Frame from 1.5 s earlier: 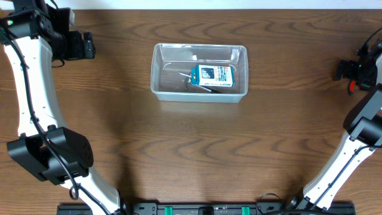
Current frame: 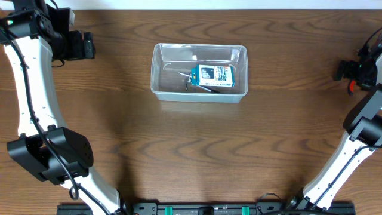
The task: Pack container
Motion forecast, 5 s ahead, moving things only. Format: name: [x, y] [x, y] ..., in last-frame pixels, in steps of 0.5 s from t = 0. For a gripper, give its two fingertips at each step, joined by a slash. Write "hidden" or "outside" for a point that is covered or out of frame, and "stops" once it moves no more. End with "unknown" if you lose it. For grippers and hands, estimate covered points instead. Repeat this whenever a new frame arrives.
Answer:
red-handled pliers: [360, 81] [360, 81] [360, 81] [360, 81] [360, 81] [360, 81] [359, 80] [358, 80] [358, 80] [348, 48] [286, 8]
robot's right gripper: [337, 79]/[364, 88] [337, 79]/[364, 88] [337, 80]/[363, 89] [336, 80]/[362, 89] [339, 79]/[361, 86] [343, 80]/[357, 84] [347, 80]/[355, 83] [350, 81]/[351, 82] [350, 81]/[351, 82] [338, 46]/[339, 46] [269, 20]/[270, 20]

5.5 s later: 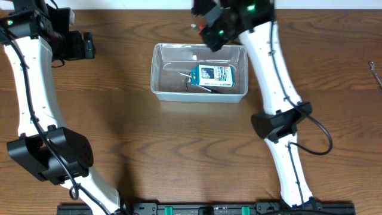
red-handled pliers: [208, 30] [201, 53] [201, 64] [205, 72] [212, 78] stops
robot's right gripper: [203, 42]/[204, 41] [198, 60]/[199, 60] [202, 74]/[202, 73] [204, 75]/[205, 74] [210, 82]/[211, 81] [205, 85]/[215, 75] [217, 56]/[242, 44] [279, 34]/[312, 29] [317, 34]/[349, 43] [318, 57]/[352, 60] [335, 64]/[369, 59]

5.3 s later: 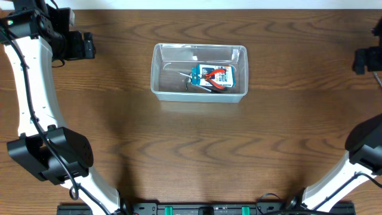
robot's right gripper: [356, 67]/outside [361, 62]/outside [367, 75]/outside [375, 80]/outside [376, 81]/outside [370, 88]/outside [370, 88]/outside [372, 94]/outside [374, 93]/outside [376, 92]/outside [378, 89]/outside

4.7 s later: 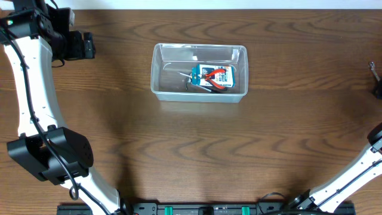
robot's right gripper: [378, 91]/outside [379, 89]/outside [381, 89]/outside [379, 89]/outside [361, 80]/outside [361, 86]/outside [364, 88]/outside [370, 89]/outside [372, 89]/[381, 89] [375, 89]/[379, 89] [376, 89]/[378, 89]

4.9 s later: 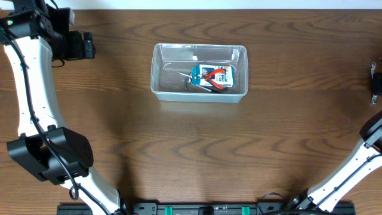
silver wrench: [374, 83] [371, 81] [366, 53] [310, 23] [256, 30] [201, 46] [198, 61] [197, 68] [188, 64] stops
robot's right gripper: [376, 89]/[378, 89] [374, 87]/[375, 87] [368, 56]/[369, 56] [314, 22]/[315, 22] [237, 36]/[238, 35] [206, 50]/[206, 49] [209, 68]/[209, 67] [210, 72]/[211, 71] [212, 72]/[213, 67] [205, 70]/[217, 49] [252, 33]/[284, 12]

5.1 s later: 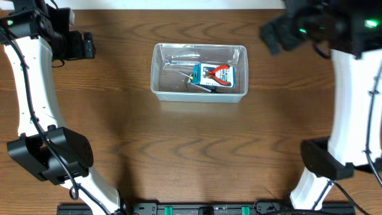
robot's right gripper: [268, 36]/[304, 19] [316, 66]/[367, 62] [304, 109]/[346, 115] [277, 127]/[310, 130] [286, 123]/[321, 127] [289, 117]/[324, 121] [285, 115]/[317, 119] [286, 117]/[317, 121] [285, 118]/[316, 121] stops

